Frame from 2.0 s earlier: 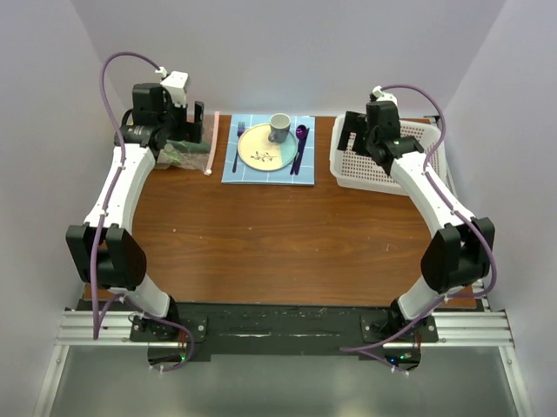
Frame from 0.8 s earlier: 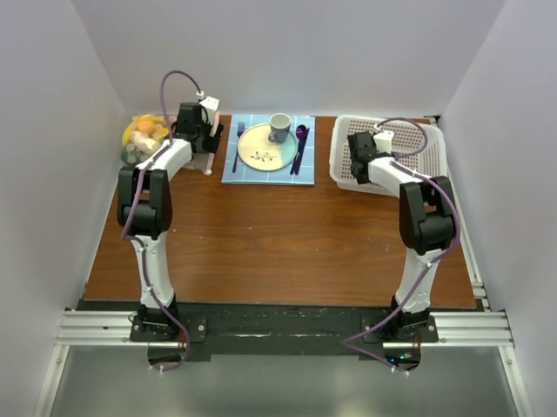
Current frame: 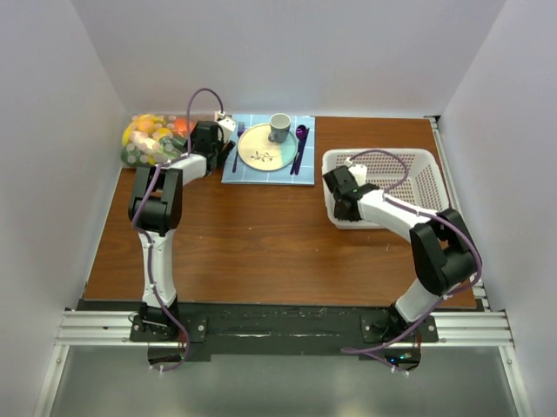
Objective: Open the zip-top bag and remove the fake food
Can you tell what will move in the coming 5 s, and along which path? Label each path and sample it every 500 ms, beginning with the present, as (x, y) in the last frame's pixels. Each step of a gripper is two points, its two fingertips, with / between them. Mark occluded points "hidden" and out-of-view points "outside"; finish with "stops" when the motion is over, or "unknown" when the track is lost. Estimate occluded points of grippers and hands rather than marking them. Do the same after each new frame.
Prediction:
clear zip-top bag of fake food: (169, 142) (169, 142) (171, 145) (172, 150) (188, 180) (192, 203) (204, 212) (205, 210) (226, 194) (233, 190) (234, 193)
white plastic basket: (386, 189) (375, 205) (354, 220) (332, 235) stops
yellow fake lemon: hidden hidden hidden hidden (189, 195) (195, 211) (206, 217) (204, 217) (223, 203) (231, 200) (230, 203)
dark green fake cucumber: (189, 146) (189, 146) hidden hidden (191, 181) (193, 194) hidden hidden (237, 183) (236, 185) (235, 188)
robot's left gripper: (194, 143)/(215, 156) (204, 153)/(207, 155) (203, 160)/(203, 160) (184, 151)/(184, 151) (182, 172)/(182, 172) (182, 185)/(182, 185) (192, 185)/(192, 185) (185, 156)/(197, 187) (164, 137)/(185, 171) (158, 149)/(176, 174) (184, 169)/(194, 195)
robot's right gripper: (345, 213)/(351, 214) (337, 237)/(340, 238) (310, 259)/(312, 259) (278, 239)/(298, 228) (223, 195)/(242, 166) (207, 191)/(219, 158) (199, 196)/(205, 163) (197, 187)/(197, 184) (230, 161)/(231, 158) (232, 166)/(234, 162) (230, 174)/(231, 169)

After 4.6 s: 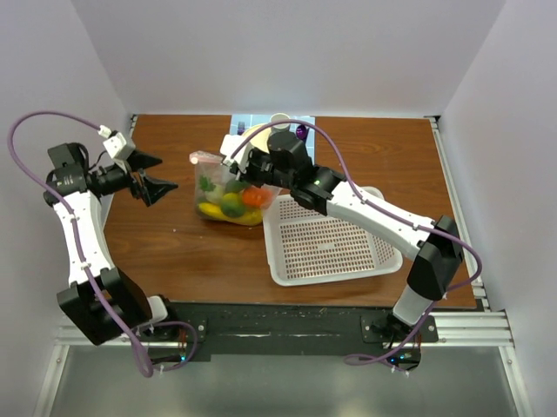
robot's left gripper: (162, 160)/(177, 182) (192, 169)/(199, 197) (200, 169)/(202, 181) (204, 167)/(205, 176) (202, 163)/(203, 172) (201, 161)/(203, 168) (203, 165)/(206, 179) (203, 164)/(205, 175) (202, 161)/(204, 171) (201, 159)/(203, 164) (202, 162)/(202, 162)
robot's right gripper: (232, 167)/(233, 163) (229, 176)/(231, 169) (226, 174)/(231, 159) (223, 183)/(229, 160) (218, 185)/(221, 167) (210, 164)/(211, 159) (214, 159)/(214, 159) (212, 161)/(212, 161) (212, 160)/(212, 160) (212, 161)/(212, 161) (209, 165)/(211, 155)

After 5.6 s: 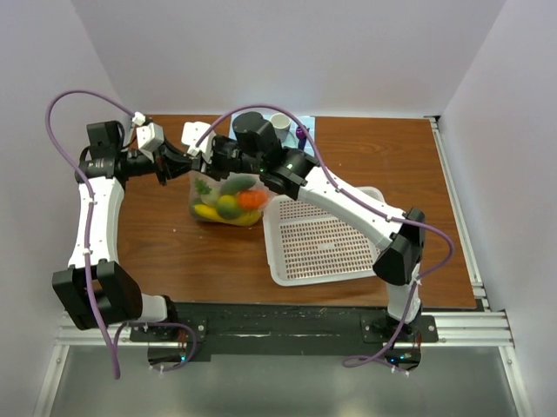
clear zip-top bag of fake food: (230, 193) (230, 193) (228, 194) (226, 195) (226, 195) (226, 194) (221, 187) (194, 176) (208, 192) (210, 201) (212, 203)
yellow fake lemon: (225, 203) (225, 203) (223, 205) (221, 207) (221, 207) (221, 206) (216, 202) (189, 187) (206, 201) (210, 213) (209, 215)
dark green fake cucumber: (238, 184) (238, 184) (237, 187) (236, 189) (236, 189) (236, 188) (230, 182) (205, 170) (218, 183) (219, 193) (220, 195)
robot's left gripper: (202, 162)/(202, 162) (202, 162)/(202, 162) (202, 161)/(202, 161) (202, 161)/(202, 161) (203, 162)/(203, 162) (202, 162)/(202, 162) (198, 154)/(198, 154) (165, 132)/(165, 132) (187, 167)/(187, 167) (191, 172)/(191, 172) (191, 174)/(191, 174)
robot's right gripper: (191, 166)/(193, 153) (190, 163)/(191, 157) (197, 161)/(198, 158) (196, 165)/(198, 155) (196, 162)/(197, 156) (197, 160)/(197, 157) (236, 156)/(237, 153) (255, 167)/(256, 164) (246, 173)/(249, 168) (226, 186)/(226, 186) (220, 176)/(220, 176)

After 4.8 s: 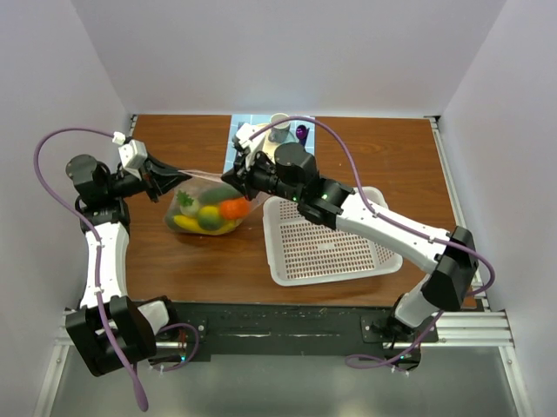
clear zip-top bag of fake food: (212, 202) (212, 203) (213, 206) (213, 222) (206, 240) (212, 238) (213, 238) (219, 237) (220, 240) stops
yellow fake lemon: (209, 215) (209, 216) (211, 219) (213, 231) (210, 242) hidden hidden hidden hidden hidden hidden
dark green fake cucumber: (220, 195) (218, 196) (218, 198) hidden hidden hidden hidden hidden hidden (237, 235) (236, 235)
robot's left gripper: (191, 173)/(191, 173) (194, 175)/(194, 175) (200, 179)/(201, 183) (180, 155)/(186, 168) (174, 179)/(175, 179) (200, 150)/(197, 147) (180, 23)/(197, 34) (171, 187)/(193, 192) (178, 191)/(199, 197) (194, 202)/(213, 210) (203, 211)/(205, 213)
robot's right gripper: (223, 176)/(223, 176) (217, 184)/(217, 184) (217, 183)/(222, 178) (226, 233)/(231, 227) (215, 270)/(233, 246) (219, 269)/(239, 246) (219, 270)/(239, 247) (223, 268)/(245, 246) (223, 271)/(244, 248) (226, 284)/(245, 261) (226, 283)/(245, 259)

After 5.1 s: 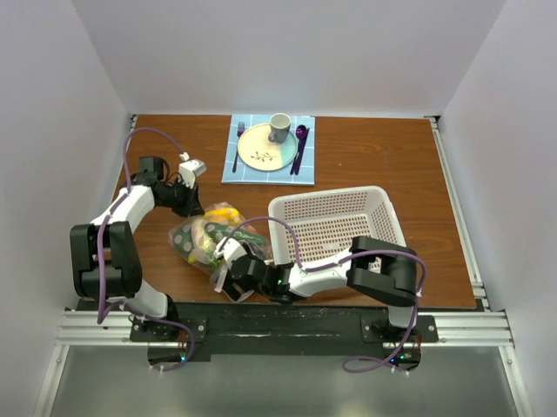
clear zip-top bag of fake food: (219, 244) (219, 241) (216, 240) (211, 241) (205, 237) (206, 237) (213, 238) (224, 238) (223, 238) (219, 239) (211, 236)
white plastic basket: (338, 235) (339, 234) (339, 234) (339, 234) (339, 234) (340, 234) (343, 234) (350, 234) (350, 234) (349, 234) (333, 234)
yellow fake lemon: hidden hidden hidden hidden (216, 251) (224, 247) (253, 236) (287, 227) hidden (330, 251) (326, 255)
dark green fake cucumber: (236, 235) (234, 230) (230, 230) (225, 233) (215, 236) (211, 234) (217, 237) (231, 239) (231, 239) (227, 239) (219, 236)
robot's left gripper: (204, 212)/(204, 212) (197, 210)/(197, 210) (196, 210)/(196, 210) (206, 210)/(206, 210) (180, 205)/(180, 205) (172, 203)/(172, 203) (167, 199)/(167, 199) (155, 193)/(155, 193) (163, 205)/(182, 216) (183, 217)/(186, 218) (179, 211)/(179, 211)
robot's right gripper: (226, 282)/(246, 259) (228, 263)/(251, 242) (214, 268)/(233, 244) (208, 268)/(221, 251) (219, 266)/(231, 251) (223, 261)/(236, 245) (247, 260)/(261, 245) (285, 241)/(303, 229) (305, 242)/(336, 230) (268, 253)/(291, 235) (244, 258)/(264, 237)

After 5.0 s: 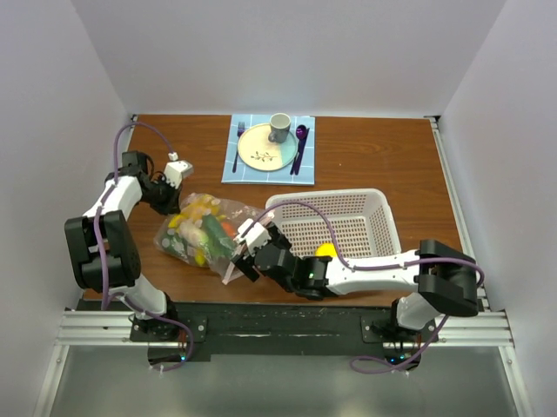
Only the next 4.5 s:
clear zip-top bag of fake food: (211, 236) (205, 229) (202, 230) (201, 230) (200, 231) (198, 235) (199, 234) (192, 228) (194, 229) (199, 234)
white plastic basket: (333, 234) (333, 234) (354, 225) (363, 222) (363, 222) (363, 222) (363, 222) (363, 222) (363, 222) (358, 224)
yellow fake lemon: (326, 255) (327, 255) (349, 246) (359, 242) stops
dark green fake cucumber: (219, 236) (214, 233) (213, 232) (212, 232) (212, 232) (212, 236) (216, 234) (233, 236) (273, 227) (318, 198)
robot's left gripper: (179, 211)/(179, 211) (171, 209)/(171, 209) (164, 203)/(164, 203) (166, 203)/(166, 203) (168, 207)/(168, 207) (175, 209)/(175, 209) (176, 215)/(176, 215) (161, 209)/(161, 209) (160, 203)/(160, 203) (173, 205)/(173, 205)
robot's right gripper: (244, 258)/(265, 237) (264, 263)/(286, 245) (294, 246)/(316, 236) (256, 254)/(264, 246) (228, 267)/(243, 250) (206, 268)/(226, 244) (220, 256)/(228, 248) (231, 257)/(241, 249) (273, 256)/(283, 248) (318, 232)/(333, 230)

